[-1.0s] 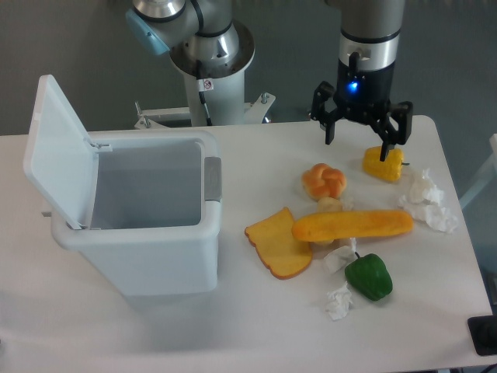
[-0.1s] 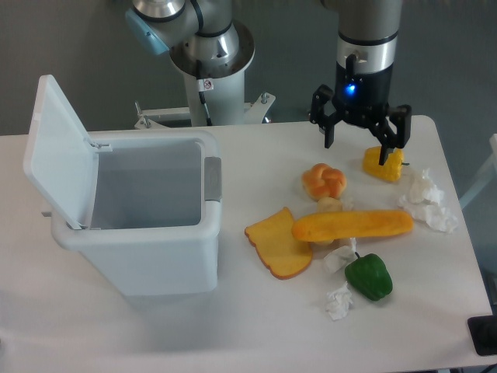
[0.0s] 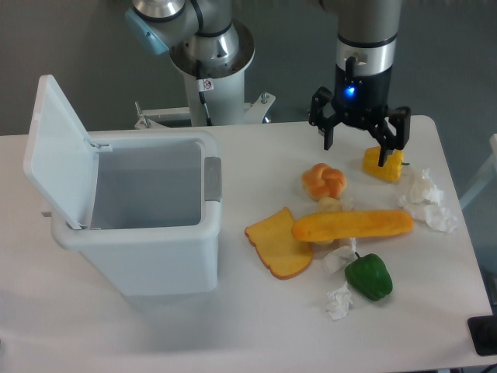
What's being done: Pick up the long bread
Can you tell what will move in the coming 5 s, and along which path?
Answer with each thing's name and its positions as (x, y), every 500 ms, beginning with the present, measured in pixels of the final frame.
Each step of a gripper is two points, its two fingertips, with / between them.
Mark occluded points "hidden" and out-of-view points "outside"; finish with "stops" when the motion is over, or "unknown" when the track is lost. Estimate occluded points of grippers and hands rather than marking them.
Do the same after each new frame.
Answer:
gripper: (381, 164)/(331, 149) (367, 176)/(320, 159) (349, 202)/(306, 180) (337, 225)/(303, 196) (328, 235)/(300, 202) (319, 239)/(293, 205) (314, 238)/(289, 205) (315, 242)/(290, 209) (320, 245)/(296, 212) (318, 243)/(296, 216) (311, 236)/(303, 227)

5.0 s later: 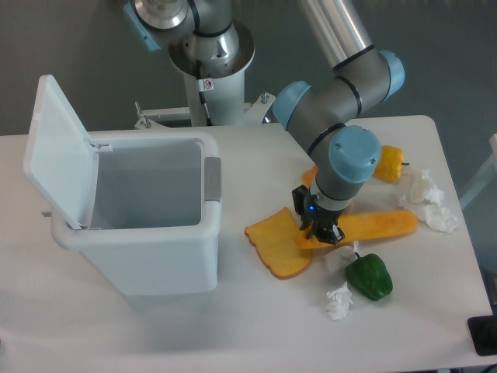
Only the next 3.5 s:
long orange bread: (357, 228) (358, 228) (361, 227) (363, 217) (366, 206) (365, 196) (361, 187) (357, 188)
gripper: (311, 236)/(303, 227) (310, 234)/(308, 231) (320, 234)/(318, 232) (334, 220)/(332, 218) (343, 206)/(340, 204) (345, 192)/(342, 191) (346, 183)/(343, 182) (342, 185)/(338, 184)

